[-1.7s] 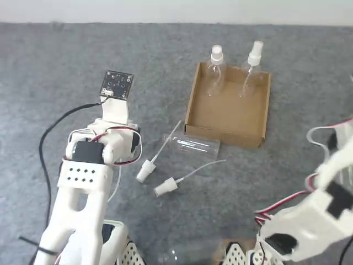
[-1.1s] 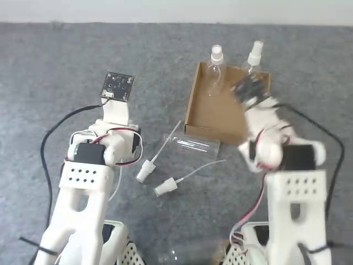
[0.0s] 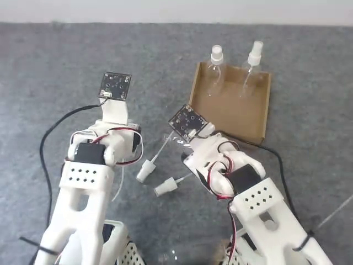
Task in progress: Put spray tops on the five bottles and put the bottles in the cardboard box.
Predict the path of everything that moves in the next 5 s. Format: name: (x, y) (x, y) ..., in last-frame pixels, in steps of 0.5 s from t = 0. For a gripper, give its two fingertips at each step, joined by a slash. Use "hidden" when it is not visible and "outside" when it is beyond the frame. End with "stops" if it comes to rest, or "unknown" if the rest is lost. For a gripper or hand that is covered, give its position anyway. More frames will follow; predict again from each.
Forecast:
white spray top with dip tube: (121, 162) (119, 123) (117, 84) (118, 81) (120, 86) (130, 101) (143, 114) (153, 124) (155, 124) (158, 125) (159, 126)
clear plastic bottle: hidden hidden (167, 152) (163, 153) (158, 154) (156, 156) (162, 152) (168, 148) stops
left gripper: (117, 140)/(128, 141) (108, 96)/(121, 94) (98, 53)/(114, 48) (99, 50)/(115, 45) (102, 58)/(118, 53) (115, 73)/(131, 70) (129, 89)/(145, 87) (140, 100)/(155, 100) (137, 97)/(155, 97) (128, 90)/(149, 91) (118, 92)/(139, 92)
right gripper: (184, 154)/(203, 140) (168, 151)/(187, 135) (151, 148)/(171, 130) (144, 148)/(163, 129) (138, 150)/(156, 130) (137, 153)/(154, 132) (140, 150)/(157, 129) (143, 145)/(160, 123) (145, 141)/(162, 120) (145, 138)/(164, 120) (146, 137)/(166, 121)

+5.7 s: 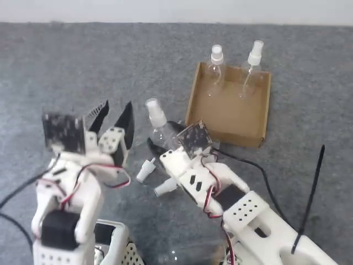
white spray top with dip tube: (161, 127) (181, 83) (163, 99) (148, 112) hidden hidden hidden hidden hidden hidden hidden
clear plastic bottle: (170, 148) (188, 108) (171, 122) (158, 132) hidden hidden hidden hidden hidden hidden hidden
left gripper: (108, 100)/(131, 101) (124, 128)/(151, 134) (127, 127)/(159, 138) (130, 126)/(166, 141) stops
right gripper: (148, 137)/(168, 121) (163, 96)/(191, 82) (147, 113)/(173, 98) (143, 124)/(166, 109) (179, 109)/(203, 99) (216, 95)/(241, 90) (247, 84)/(271, 82) (249, 87)/(272, 86) (248, 89)/(270, 88) (246, 91)/(268, 89) (243, 91)/(266, 88)

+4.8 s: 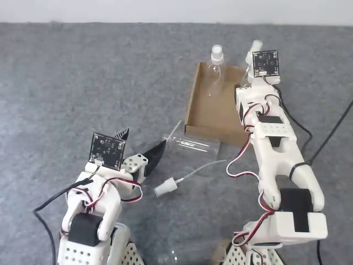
clear plastic bottle: hidden hidden hidden hidden hidden hidden hidden (250, 100) (243, 103) stops
right gripper: (243, 91)/(266, 88) (243, 91)/(266, 88) (243, 91)/(266, 88) (243, 91)/(265, 89) (242, 91)/(265, 89) (242, 89)/(266, 87) (241, 89)/(267, 87) (240, 87)/(272, 84) (239, 86)/(275, 84) (246, 95)/(279, 94) (234, 97)/(261, 108)

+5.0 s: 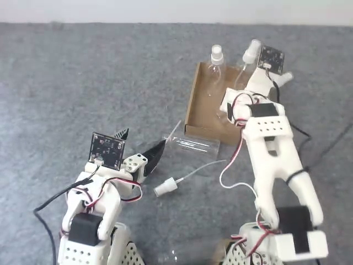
white spray top with dip tube: (270, 86) (270, 85) (271, 83) (273, 80) (274, 77) (283, 81) (293, 86) (299, 86) stops
clear plastic bottle: (242, 105) (243, 104) (245, 102) (250, 98) (254, 93) (273, 105) (292, 124) (298, 151) (302, 164) stops
right gripper: (234, 97)/(261, 108) (235, 97)/(256, 112) (239, 96)/(256, 113) (246, 93)/(262, 110) (252, 91)/(268, 107) (272, 102)/(292, 114) (290, 120)/(314, 128) (288, 156)/(313, 153) (285, 167)/(311, 161) (297, 155)/(323, 151) (308, 111)/(333, 108)

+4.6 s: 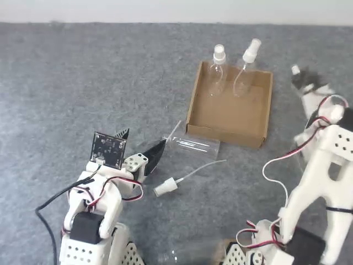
left gripper: (130, 128)/(167, 139) (130, 128)/(167, 139) (130, 129)/(167, 140) (130, 129)/(167, 140) (130, 129)/(167, 140) (130, 129)/(166, 140) (128, 129)/(165, 140) (126, 129)/(163, 140) (75, 131)/(113, 134) (52, 133)/(90, 133) (36, 134)/(73, 135)
right gripper: (301, 152)/(327, 148) (310, 100)/(334, 98) (296, 87)/(319, 85) (290, 82)/(312, 80) (288, 80)/(306, 77) (296, 78)/(308, 75) (310, 74)/(323, 72) (325, 71)/(338, 70) (221, 112)/(233, 107) (179, 125)/(192, 119) (154, 130)/(166, 125)

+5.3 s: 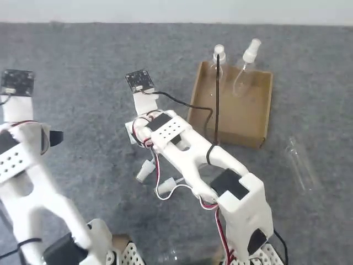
white spray top with dip tube: (148, 145) (149, 145) (149, 145) (149, 145) (148, 145) (147, 145) (142, 148) (135, 150) (129, 162) (132, 166) (122, 162)
left gripper: (26, 135)/(63, 135) (29, 135)/(66, 136) (52, 128)/(88, 129) (88, 119)/(122, 116) (106, 124)/(136, 121) (124, 129)/(151, 127) (137, 130)/(154, 131) (134, 132)/(147, 135) (128, 141)/(140, 144) (127, 140)/(142, 142) (123, 141)/(136, 144)
right gripper: (138, 133)/(151, 128) (134, 134)/(154, 125) (137, 127)/(158, 114) (208, 121)/(233, 112) (248, 136)/(272, 127) (288, 150)/(311, 142) (300, 153)/(323, 146) stops

